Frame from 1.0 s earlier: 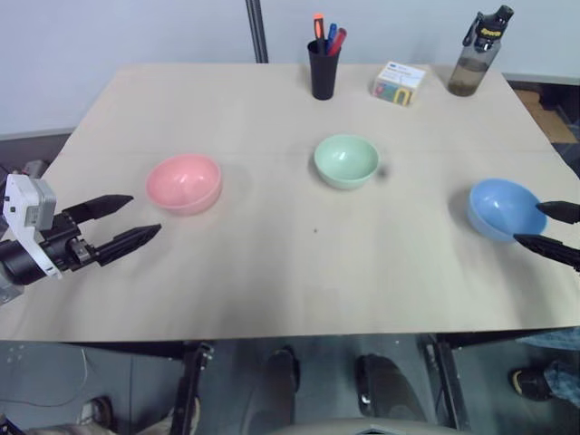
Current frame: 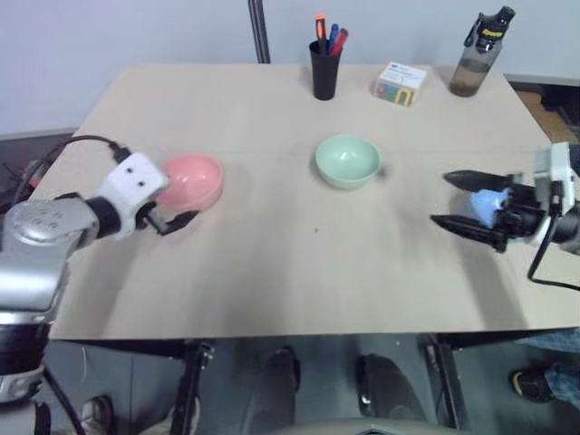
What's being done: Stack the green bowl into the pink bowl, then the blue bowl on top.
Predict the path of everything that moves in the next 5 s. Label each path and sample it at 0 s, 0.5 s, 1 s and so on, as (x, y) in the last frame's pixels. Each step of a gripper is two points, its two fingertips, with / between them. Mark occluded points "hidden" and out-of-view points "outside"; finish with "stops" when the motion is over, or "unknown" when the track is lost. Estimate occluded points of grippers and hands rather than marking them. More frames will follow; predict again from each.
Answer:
pink bowl: (185, 183) (224, 192) (272, 204) (321, 216) (313, 217) stops
green bowl: (346, 161) (346, 161) (346, 161) (346, 161) (346, 161) (344, 161) (337, 161) (341, 160) (347, 155) (314, 180) (316, 208)
blue bowl: (506, 209) (506, 209) (506, 209) (506, 209) (506, 209) (503, 208) (493, 205) (499, 207) stops
left gripper: (170, 184)/(199, 211) (224, 196)/(246, 222) (276, 211)/(287, 236) (328, 227)/(328, 251) (281, 184)/(295, 218) (236, 182)/(260, 210) (230, 183)/(254, 210) (204, 190)/(237, 218) (188, 197)/(226, 225) (202, 192)/(237, 223) (205, 188)/(237, 221)
right gripper: (442, 177)/(430, 217) (422, 187)/(409, 229) (419, 196)/(404, 237) (417, 204)/(399, 246) (448, 170)/(415, 205) (442, 159)/(413, 193) (396, 159)/(377, 192) (343, 175)/(339, 190) (343, 180)/(339, 188) (324, 203)/(314, 220) (320, 188)/(322, 237)

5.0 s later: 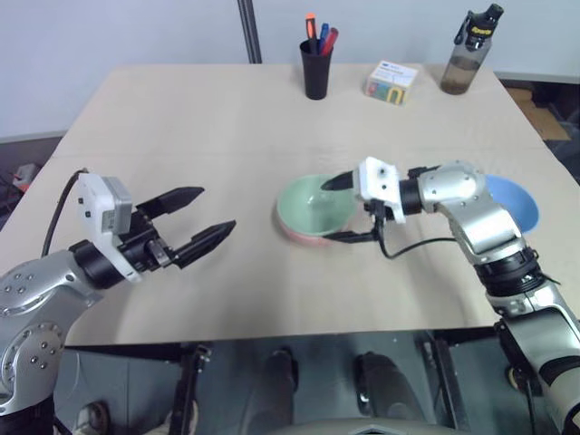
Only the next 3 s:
blue bowl: (499, 207) (506, 209) (498, 207) (496, 203) (350, 174) (312, 208) (314, 209)
left gripper: (205, 188)/(237, 221) (271, 179)/(286, 231) (290, 172)/(298, 226) (289, 179)/(298, 229) (242, 194)/(265, 229) (222, 203)/(252, 235) (225, 203)/(256, 234)
right gripper: (320, 188)/(322, 237) (465, 167)/(430, 190) (480, 198)/(442, 212) (460, 206)/(454, 212) (342, 194)/(328, 207) (310, 198)/(304, 243) (419, 168)/(400, 209)

